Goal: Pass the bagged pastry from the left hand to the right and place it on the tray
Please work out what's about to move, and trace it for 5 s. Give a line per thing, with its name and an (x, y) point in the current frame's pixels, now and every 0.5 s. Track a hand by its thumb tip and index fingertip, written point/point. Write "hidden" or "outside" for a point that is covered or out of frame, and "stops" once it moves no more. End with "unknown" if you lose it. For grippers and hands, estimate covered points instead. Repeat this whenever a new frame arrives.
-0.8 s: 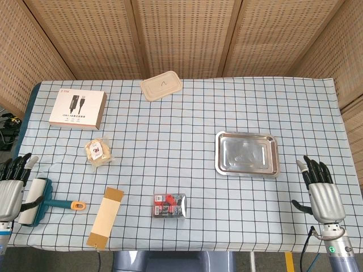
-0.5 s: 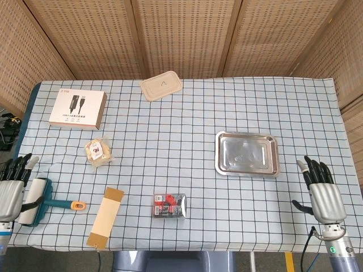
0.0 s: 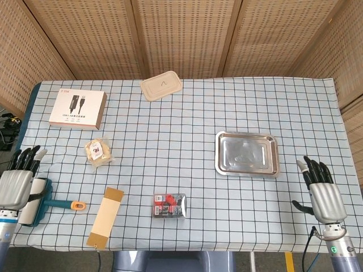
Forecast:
bagged pastry: (99, 152) (99, 152) (99, 152) (100, 152) (107, 148) (136, 146) (174, 151) (183, 156) stops
left robot hand: (46, 192)/(46, 150) (61, 171)/(68, 134) (78, 169)/(88, 135) (91, 164)/(102, 136) (100, 157)/(110, 134) (128, 155)/(139, 132) (167, 158)/(181, 132) (168, 158)/(185, 126) (121, 163)/(133, 127) (73, 179)/(75, 141) (56, 189)/(54, 149)
right robot hand: (293, 201)/(297, 161) (296, 200)/(302, 159) (300, 198)/(307, 158) (301, 197)/(309, 157) (302, 197)/(310, 157) (306, 195)/(317, 154) (312, 193)/(326, 152) (313, 194)/(325, 153) (301, 196)/(309, 156) (271, 190)/(272, 150) (220, 184)/(208, 144)

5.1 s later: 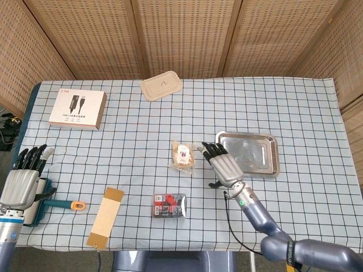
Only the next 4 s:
bagged pastry: (183, 156) (183, 156) (182, 156) (187, 159) (229, 139) (251, 151) (252, 154) stops
left robot hand: (56, 189)/(53, 149) (57, 189)/(55, 149) (58, 188)/(57, 149) (57, 187)/(54, 147) (57, 187)/(54, 147) (59, 188)/(57, 149) (58, 188)/(56, 148) (54, 190)/(51, 150) (47, 193)/(43, 154)
right robot hand: (209, 185)/(194, 145) (189, 177)/(179, 143) (182, 174)/(175, 145) (188, 170)/(182, 145) (230, 151)/(228, 125) (252, 162)/(254, 136) (254, 162)/(258, 126) (275, 172)/(281, 133) (293, 190)/(299, 151)

